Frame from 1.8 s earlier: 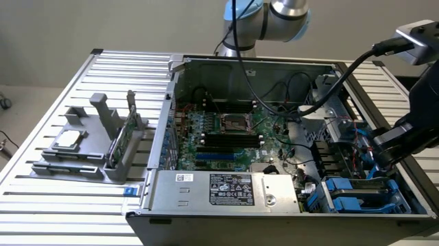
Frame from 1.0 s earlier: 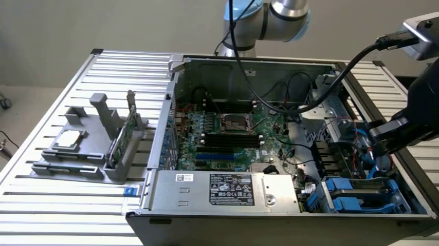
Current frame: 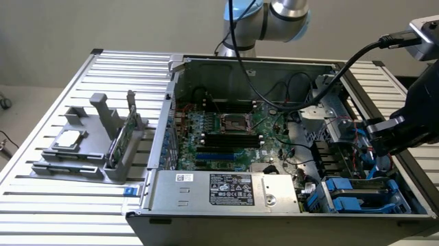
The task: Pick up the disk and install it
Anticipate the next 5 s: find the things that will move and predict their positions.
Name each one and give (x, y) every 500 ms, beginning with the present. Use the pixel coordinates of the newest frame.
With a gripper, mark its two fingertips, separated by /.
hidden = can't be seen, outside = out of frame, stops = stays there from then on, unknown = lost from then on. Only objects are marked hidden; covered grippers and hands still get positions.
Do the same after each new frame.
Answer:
gripper: (389, 153)/(378, 154) (391, 155)/(380, 156) (394, 158)/(382, 158) (396, 162)/(384, 161) (398, 166)/(386, 164) (400, 170)/(388, 168) (400, 172)/(388, 170) (395, 174)/(383, 171) (395, 176)/(383, 173) stops

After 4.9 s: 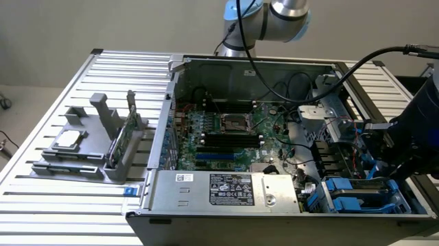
gripper: (397, 179)/(385, 175) (392, 179)/(380, 175) (394, 179)/(382, 174) (395, 176)/(384, 171) (394, 174)/(383, 169) (395, 176)/(384, 170) (396, 178)/(385, 172) (395, 180)/(384, 174) (393, 182)/(383, 176) (390, 183)/(380, 176) (388, 182)/(378, 176)

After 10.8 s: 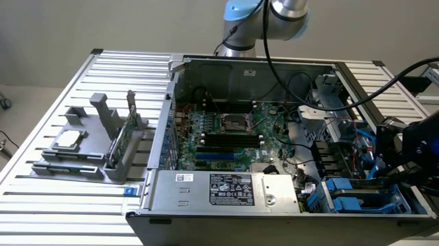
gripper: (387, 184)/(379, 177) (387, 183)/(378, 176) (388, 183)/(379, 175) (387, 182)/(379, 175) (383, 180)/(380, 177) (382, 180)/(379, 177) (380, 179)/(377, 176) (376, 178)/(373, 175) (371, 178)/(368, 175) stops

